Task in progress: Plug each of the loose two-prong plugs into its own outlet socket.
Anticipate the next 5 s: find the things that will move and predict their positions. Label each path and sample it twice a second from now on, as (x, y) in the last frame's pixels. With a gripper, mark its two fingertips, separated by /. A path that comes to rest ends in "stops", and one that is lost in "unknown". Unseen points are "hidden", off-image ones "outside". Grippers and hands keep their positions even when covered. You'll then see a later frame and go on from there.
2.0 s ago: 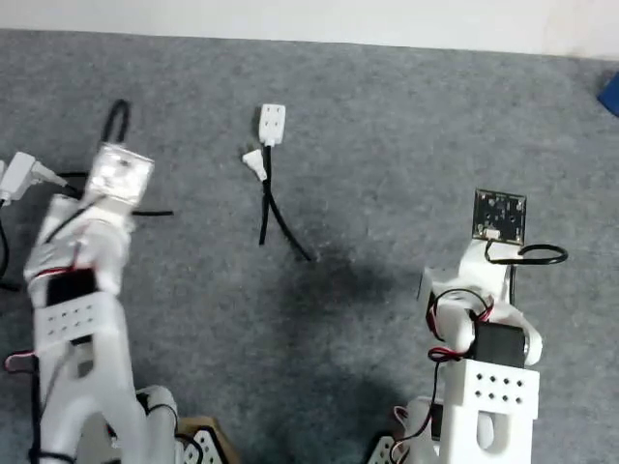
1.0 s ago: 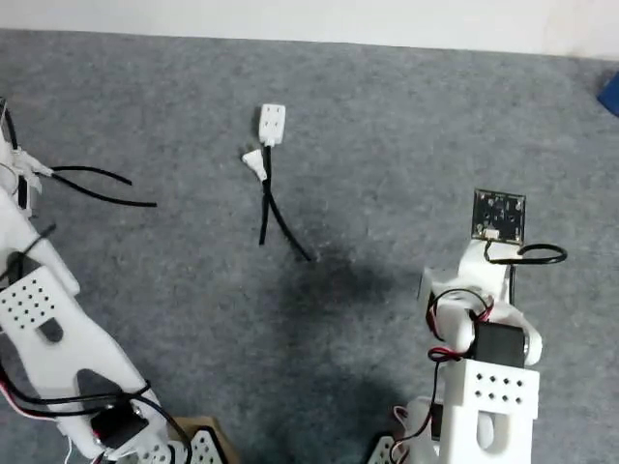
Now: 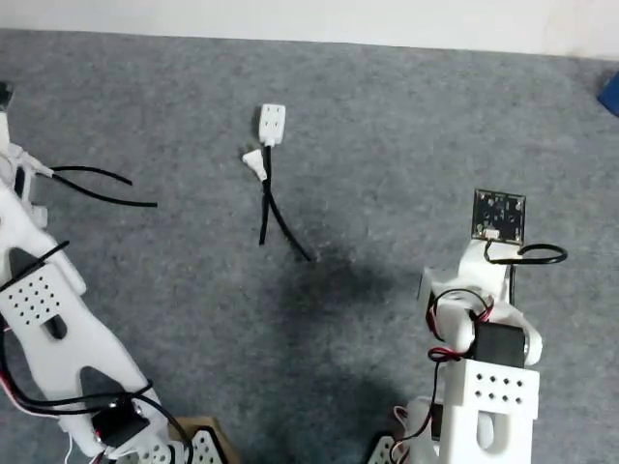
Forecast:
white outlet socket with black cord: (271, 141) (271, 141) (271, 141) (265, 135) hidden hidden (254, 253) (208, 328) (206, 333) (201, 334) (201, 337)
left gripper: (14, 203)/(45, 207) (97, 155)/(137, 151) (222, 130)/(262, 140) (247, 123)/(277, 131) (244, 123)/(269, 133) (275, 157)/(292, 175) (274, 238)/(275, 265) (225, 310)/(229, 338) (223, 314)/(228, 343) (217, 313)/(223, 341) (215, 315)/(222, 342)
right gripper: (423, 276)/(480, 278) (423, 276)/(480, 278) (420, 279)/(477, 281) (420, 279)/(477, 281) (420, 279)/(477, 281) (420, 279)/(477, 281) (418, 280)/(475, 281) (411, 281)/(468, 280) stops

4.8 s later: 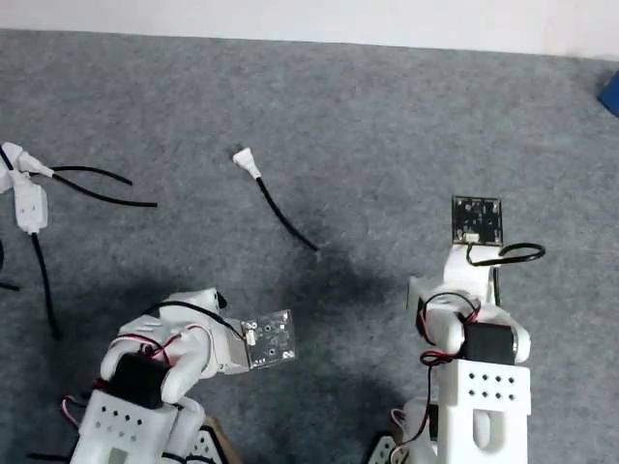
white outlet socket with black cord: (195, 331) (210, 345) (225, 360) (237, 371) (236, 365) (235, 360) (238, 351) (244, 337) (265, 303) (269, 299) (269, 299)
left gripper: (208, 307)/(217, 334) (226, 326)/(229, 353) (245, 345)/(241, 372) (259, 358)/(251, 386) (258, 353)/(251, 381) (257, 347)/(251, 375) (258, 338)/(253, 366) (263, 324)/(259, 352) (281, 288)/(278, 316) (280, 280)/(277, 327) (211, 236)/(233, 259)
right gripper: (409, 283)/(465, 281) (406, 286)/(461, 283) (402, 289)/(457, 284) (399, 292)/(453, 285) (398, 293)/(453, 286) (398, 294)/(452, 287) (398, 294)/(452, 287) (398, 294)/(452, 287) (398, 294)/(452, 287) (398, 294)/(452, 287) (336, 240)/(381, 225)

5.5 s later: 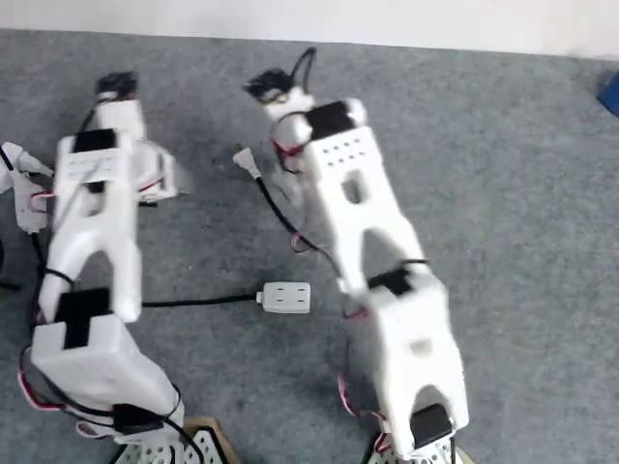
white two-prong plug with black cord: (264, 188) hidden hidden hidden hidden (375, 266) (384, 317) (385, 319) (384, 319) (381, 317) (372, 317)
left gripper: (141, 191)/(189, 191) (133, 217)/(182, 217) (133, 217)/(182, 217) (133, 217)/(182, 217) (135, 217)/(183, 217) (136, 216)/(185, 217) (145, 214)/(193, 216) (174, 208)/(222, 214) (197, 203)/(245, 212) (197, 203)/(246, 213) (203, 207)/(253, 219)
right gripper: (275, 186)/(309, 162) (234, 186)/(265, 162) (238, 176)/(257, 162) (246, 174)/(259, 164) (313, 179)/(328, 172) (353, 244)/(367, 236) (364, 290)/(378, 282) (365, 291)/(379, 283) (364, 291)/(378, 284) (361, 290)/(376, 282) (354, 287)/(368, 279)

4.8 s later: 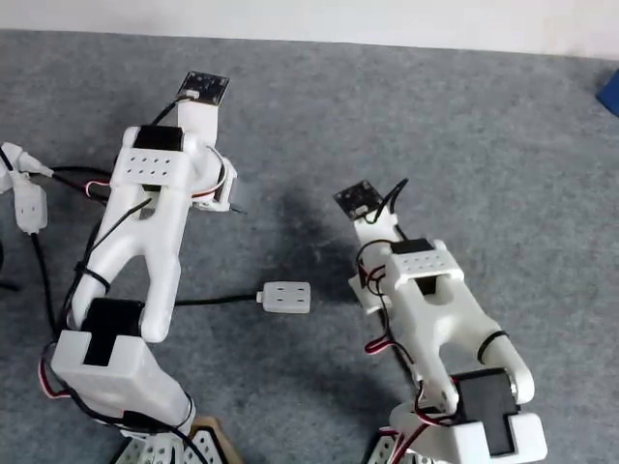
white two-prong plug with black cord: (385, 319) (353, 314) (329, 318) (334, 314) (337, 309) (339, 309) hidden (314, 278) stops
left gripper: (197, 203)/(246, 213) (213, 213)/(264, 229) (227, 230)/(280, 247) (236, 231)/(288, 253) (230, 225)/(283, 245) (218, 218)/(274, 233) (218, 218)/(273, 235) (171, 210)/(231, 210) (160, 208)/(221, 204) stops
right gripper: (367, 290)/(381, 282) (335, 282)/(349, 275) (304, 291)/(318, 281) (307, 289)/(321, 280) (308, 289)/(321, 279) (302, 290)/(315, 280) (292, 288)/(306, 279) (286, 291)/(298, 281) (284, 293)/(298, 283) (290, 293)/(304, 284) (291, 296)/(305, 287)

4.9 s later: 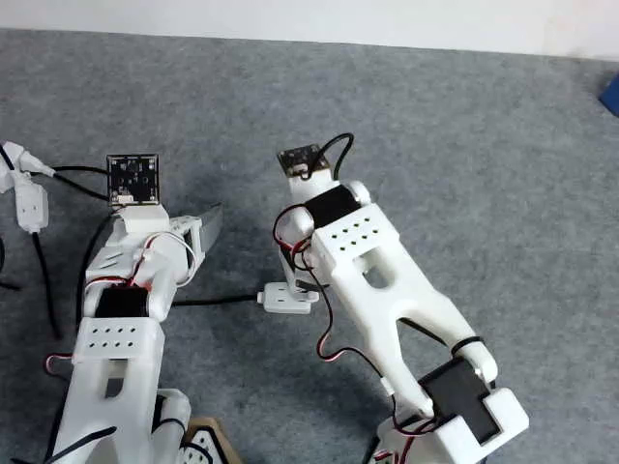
white two-prong plug with black cord: (319, 277) (309, 278) (311, 277) (315, 282) (317, 280) (316, 278) (309, 276) (296, 279) (293, 279) hidden hidden
left gripper: (160, 208)/(221, 204) (160, 208)/(221, 204) (160, 208)/(221, 204) (160, 208)/(221, 204) (160, 208)/(221, 204) (160, 208)/(221, 204) (162, 208)/(223, 205) (181, 215)/(238, 222) (228, 253)/(270, 283) (235, 244)/(269, 274) (233, 222)/(259, 248)
right gripper: (294, 296)/(308, 286) (280, 298)/(294, 288) (284, 297)/(298, 287) (287, 301)/(301, 291) (292, 300)/(306, 290) (290, 297)/(305, 288) (280, 289)/(302, 281) (287, 262)/(319, 254) (356, 193)/(398, 183) (369, 217)/(412, 205) (368, 264)/(410, 250)

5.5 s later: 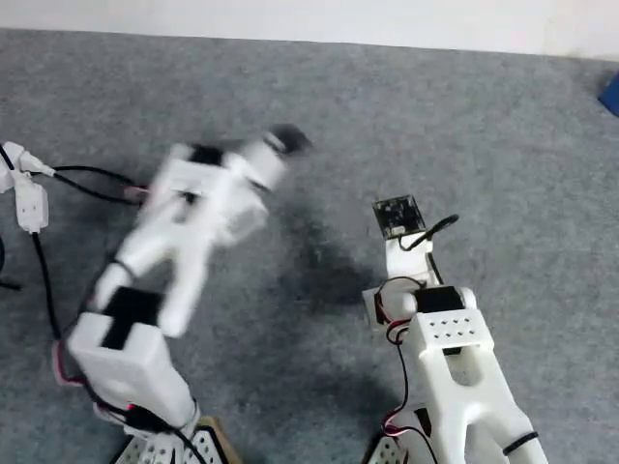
left gripper: (230, 201)/(249, 221) (133, 190)/(157, 203) (75, 182)/(113, 188) (88, 167)/(144, 171) (132, 200)/(191, 207) (178, 280)/(237, 292) (189, 290)/(246, 306) (189, 307)/(246, 325) (190, 323)/(246, 344) stops
right gripper: (368, 311)/(408, 295) (368, 311)/(408, 295) (368, 305)/(410, 290) (376, 283)/(426, 272) (405, 282)/(460, 279) (425, 313)/(477, 317) (421, 322)/(472, 328) (420, 326)/(471, 331) stops

